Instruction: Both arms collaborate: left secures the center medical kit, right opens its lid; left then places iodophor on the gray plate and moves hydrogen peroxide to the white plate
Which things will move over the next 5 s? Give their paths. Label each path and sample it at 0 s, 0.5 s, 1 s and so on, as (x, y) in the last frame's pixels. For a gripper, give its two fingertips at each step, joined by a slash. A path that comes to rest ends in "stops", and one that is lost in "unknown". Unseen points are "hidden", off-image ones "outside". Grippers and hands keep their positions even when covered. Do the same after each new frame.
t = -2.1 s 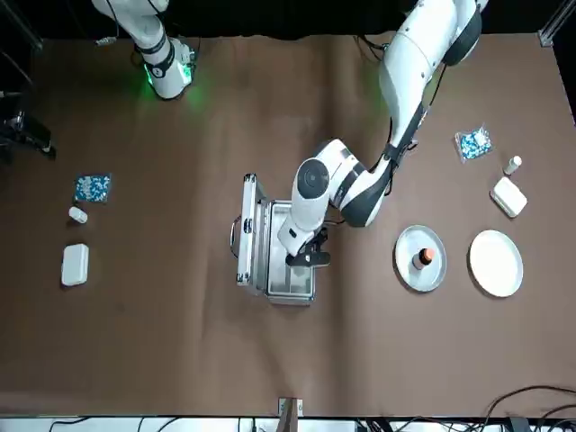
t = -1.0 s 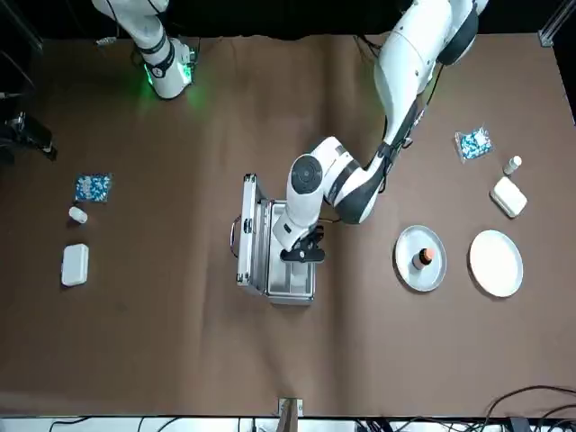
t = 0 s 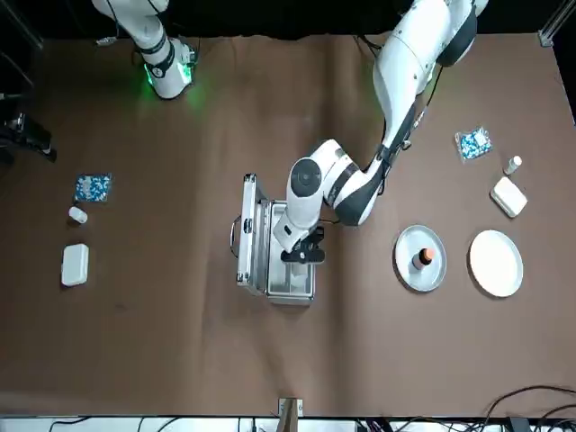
white bottle with green label: hidden hidden hidden hidden hidden hidden (381, 266) (418, 266) (467, 265) (503, 263) (503, 258)
right gripper: (298, 233)/(286, 226) (298, 234)/(287, 227) (299, 235)/(287, 228) (305, 239)/(294, 231) (313, 245)/(302, 235) (321, 250)/(310, 239) (363, 263)/(353, 249) (415, 264)/(411, 250) (465, 264)/(464, 248) (504, 268)/(502, 251) (507, 266)/(504, 249)

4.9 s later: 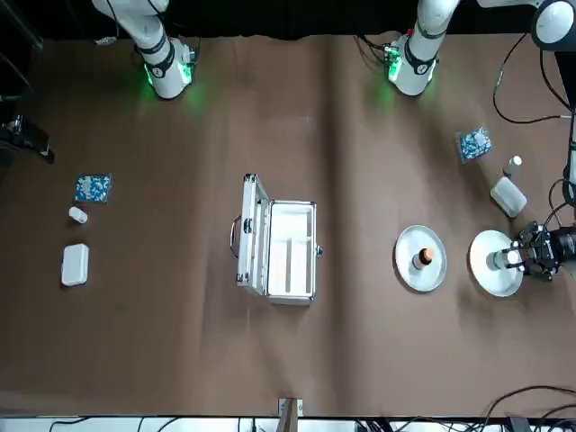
right gripper: (507, 266)/(504, 250) (508, 260)/(504, 244) (507, 257)/(503, 242) (507, 257)/(502, 239) (509, 259)/(503, 235) (512, 262)/(503, 230) (505, 263)/(499, 228) (484, 262)/(488, 227) (467, 260)/(480, 226) (459, 257)/(477, 223) (465, 253)/(473, 225)

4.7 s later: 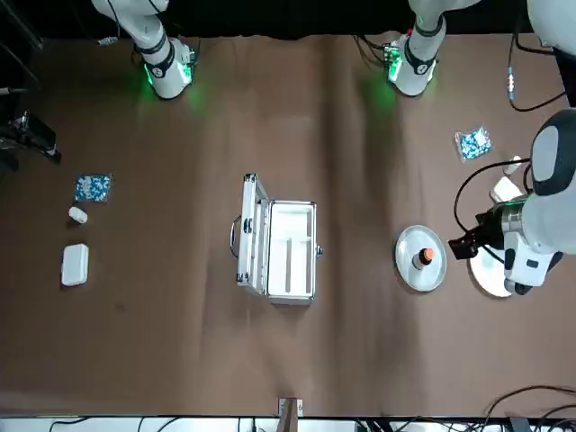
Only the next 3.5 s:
left gripper: (58, 161)/(14, 168) (53, 159)/(7, 168) (49, 158)/(1, 168) (48, 158)/(1, 166) (48, 158)/(1, 166) (48, 158)/(1, 166) (44, 157)/(1, 163) (38, 156)/(0, 157)
right gripper: (456, 256)/(476, 222) (469, 251)/(472, 227) (483, 244)/(474, 227) (494, 228)/(482, 214) (495, 211)/(486, 196) (493, 203)/(483, 186) stops

